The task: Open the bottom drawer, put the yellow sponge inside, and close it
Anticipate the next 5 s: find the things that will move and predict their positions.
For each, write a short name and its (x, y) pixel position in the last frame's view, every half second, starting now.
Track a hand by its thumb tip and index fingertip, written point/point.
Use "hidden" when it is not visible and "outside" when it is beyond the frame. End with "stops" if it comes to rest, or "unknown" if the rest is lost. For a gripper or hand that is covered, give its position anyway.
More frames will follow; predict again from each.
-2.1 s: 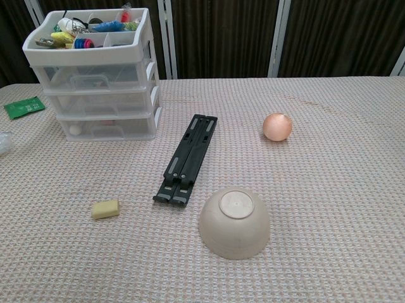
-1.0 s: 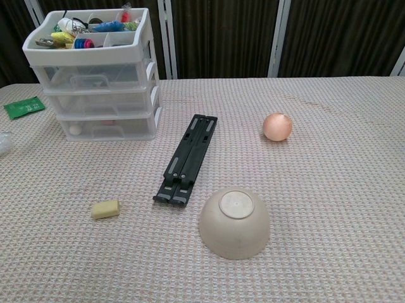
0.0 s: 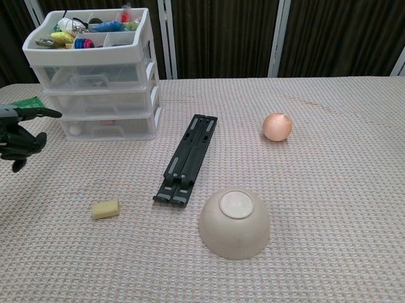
clear plastic bottom drawer: (111, 122) (111, 122) (111, 122) (111, 122) (111, 122) (114, 121) (115, 124) (114, 134) (114, 134) (114, 134) (113, 140)
five-fingered robot hand: (43, 134)/(61, 115) (78, 137)/(89, 124) (97, 141)/(101, 132) (109, 140)/(111, 136) (115, 140)/(118, 139) (125, 136)/(127, 135) (127, 142)/(130, 139) (110, 156)/(125, 152) (93, 157)/(112, 142) (68, 143)/(88, 127) (67, 149)/(85, 148)

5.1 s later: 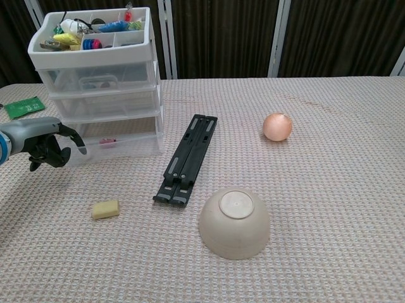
clear plastic bottom drawer: (113, 141) (109, 159) stops
five-fingered robot hand: (67, 150)/(84, 153) (61, 163)/(80, 170) (61, 176)/(85, 142) (64, 188)/(86, 149) (70, 204)/(90, 181) (86, 212)/(101, 192) (95, 213)/(109, 191) (98, 213)/(113, 194) (100, 214)/(115, 195) (100, 215)/(116, 195) (102, 219)/(121, 187)

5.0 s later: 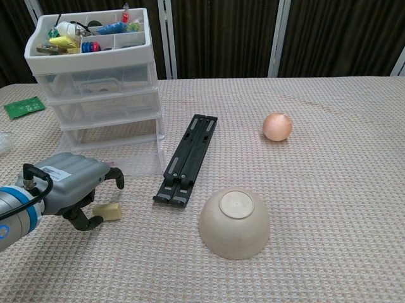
yellow sponge: (107, 212) (107, 211) (109, 196) (118, 145) (141, 137) (148, 138) (148, 138) (148, 138) (148, 138) (148, 138) (147, 135)
five-fingered robot hand: (102, 219)/(121, 187) (103, 221)/(117, 198) (106, 202)/(113, 188) (111, 151)/(119, 133) (110, 146)/(128, 117) (87, 165)/(113, 148) (78, 183)/(107, 181) (79, 192)/(106, 195) (78, 191)/(105, 194) (81, 197)/(107, 200) (82, 193)/(107, 195)

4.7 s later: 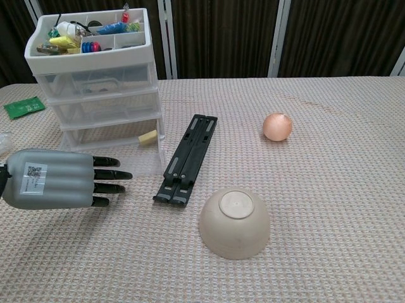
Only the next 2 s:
yellow sponge: (148, 138) (147, 133) (147, 124) (148, 120) (146, 114)
clear plastic bottom drawer: (109, 160) (108, 152) (109, 141) (111, 134) (112, 125)
five-fingered robot hand: (82, 200)/(108, 203) (81, 188)/(107, 190) (73, 181)/(104, 179) (70, 173)/(102, 169) (65, 163)/(97, 157)

